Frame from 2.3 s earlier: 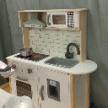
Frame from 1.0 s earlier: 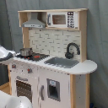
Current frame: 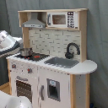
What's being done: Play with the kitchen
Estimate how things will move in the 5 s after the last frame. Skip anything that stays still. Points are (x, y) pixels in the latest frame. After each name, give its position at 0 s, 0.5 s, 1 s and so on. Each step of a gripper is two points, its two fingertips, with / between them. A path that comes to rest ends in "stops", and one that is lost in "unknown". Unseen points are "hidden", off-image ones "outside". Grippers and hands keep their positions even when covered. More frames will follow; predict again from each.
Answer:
gripper: (10, 37)/(19, 38) (16, 29)/(24, 30) (24, 26)/(32, 27) (32, 25)/(40, 26) (39, 24)/(47, 24) (45, 24)/(53, 25) (45, 24)/(53, 25) (45, 23)/(53, 24) (49, 24)/(49, 24) (47, 24)/(47, 24) (46, 24)/(46, 24)

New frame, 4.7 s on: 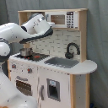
gripper: (47, 24)/(47, 24) (46, 24)/(46, 24) (45, 25)/(45, 25) (43, 25)/(43, 25) (38, 24)/(47, 25) (35, 21)/(45, 22) (36, 15)/(45, 16) (33, 13)/(41, 14) (29, 11)/(37, 13) (25, 10)/(33, 12) (23, 9)/(30, 12)

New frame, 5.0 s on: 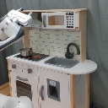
gripper: (23, 9)/(30, 12) (22, 8)/(30, 13) (22, 8)/(29, 14) (22, 9)/(30, 16) (24, 12)/(31, 20) (26, 13)/(32, 22) (28, 14)/(34, 23) (30, 15)/(35, 24) (31, 15)/(36, 25) (34, 16)/(38, 25) (36, 17)/(39, 26)

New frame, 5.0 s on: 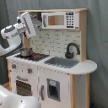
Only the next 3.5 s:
gripper: (36, 17)/(39, 26) (40, 21)/(40, 21) (44, 22)/(44, 22) (44, 22)/(44, 22) (45, 23)/(45, 23) (45, 25)/(45, 25) (46, 25)/(46, 25) (44, 21)/(45, 28)

